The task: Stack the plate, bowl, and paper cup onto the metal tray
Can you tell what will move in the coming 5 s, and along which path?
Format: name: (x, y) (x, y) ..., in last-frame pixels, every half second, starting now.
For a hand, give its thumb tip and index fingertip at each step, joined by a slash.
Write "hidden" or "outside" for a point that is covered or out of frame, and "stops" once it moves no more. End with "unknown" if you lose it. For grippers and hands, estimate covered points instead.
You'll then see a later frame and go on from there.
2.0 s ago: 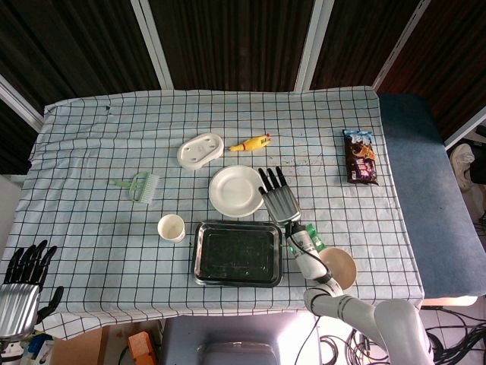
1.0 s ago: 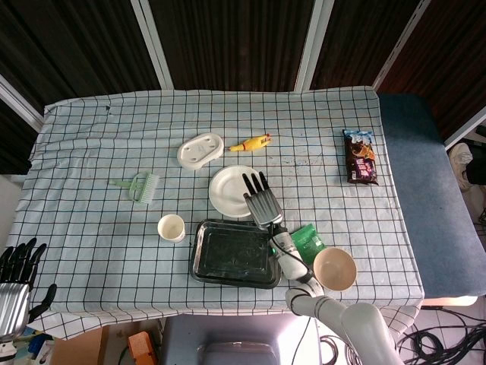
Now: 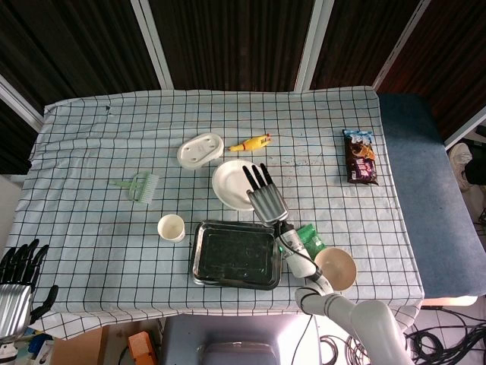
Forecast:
white paper plate: (239, 185) (226, 214) (226, 256) (233, 253) (241, 252) (238, 251) stops
beige bowl: (335, 268) (335, 268) (335, 268) (335, 268) (335, 268) (335, 268) (335, 268) (335, 268) (335, 268) (335, 268) (329, 259)
right robot hand: (254, 199)/(248, 192) (245, 227)/(238, 220) (244, 267)/(237, 261) (249, 265)/(243, 260) (251, 262)/(244, 255) (241, 262)/(225, 248) (240, 269)/(222, 253) (268, 271)/(249, 250) (341, 290)/(324, 261) (346, 292)/(336, 272) (340, 281)/(334, 268)

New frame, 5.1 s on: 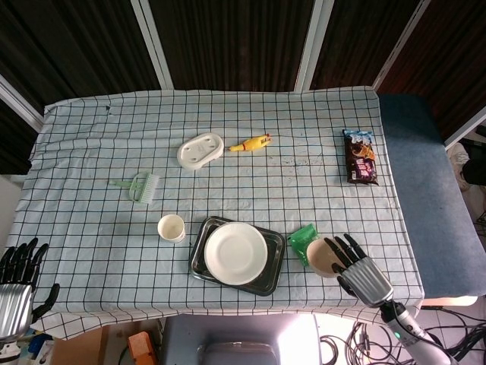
beige bowl: (327, 257) (287, 240) (253, 240) (233, 245) (239, 245) stops
white paper cup: (172, 228) (172, 228) (172, 228) (172, 228) (172, 228) (172, 228) (172, 228) (172, 228) (173, 227) (185, 229) (205, 236)
left robot hand: (57, 284)/(47, 245) (58, 284)/(49, 244) (58, 285)/(50, 245) (58, 286)/(49, 246) (60, 287)/(52, 247) (82, 281)/(81, 243) (142, 264)/(152, 236) (166, 246)/(175, 227) (169, 240)/(171, 232) (178, 244)/(180, 237) (196, 251)/(199, 244)
right robot hand: (339, 278)/(333, 266) (299, 262)/(293, 253) (263, 261)/(257, 253) (239, 264)/(235, 257) (244, 265)/(235, 254) (312, 264)/(299, 239) (396, 270)/(399, 233) (415, 271)/(420, 233) (420, 271)/(427, 233) (425, 270)/(435, 233) (429, 270)/(440, 233)

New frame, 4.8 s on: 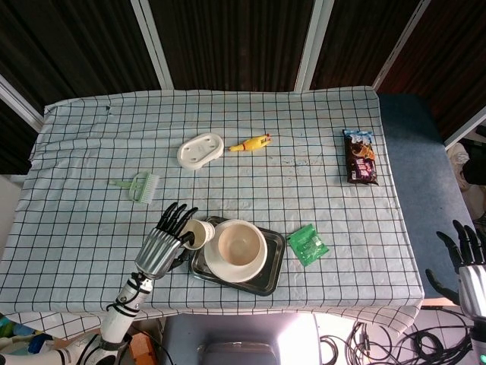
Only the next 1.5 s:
white paper cup: (197, 234) (217, 238) (234, 241) (241, 243)
left robot hand: (188, 251)/(191, 243) (209, 252)/(211, 246) (223, 254)/(230, 243) (226, 257)/(241, 236)
right robot hand: (427, 270)/(437, 233) (432, 270)/(443, 233) (436, 270)/(448, 232) (438, 270)/(451, 231)

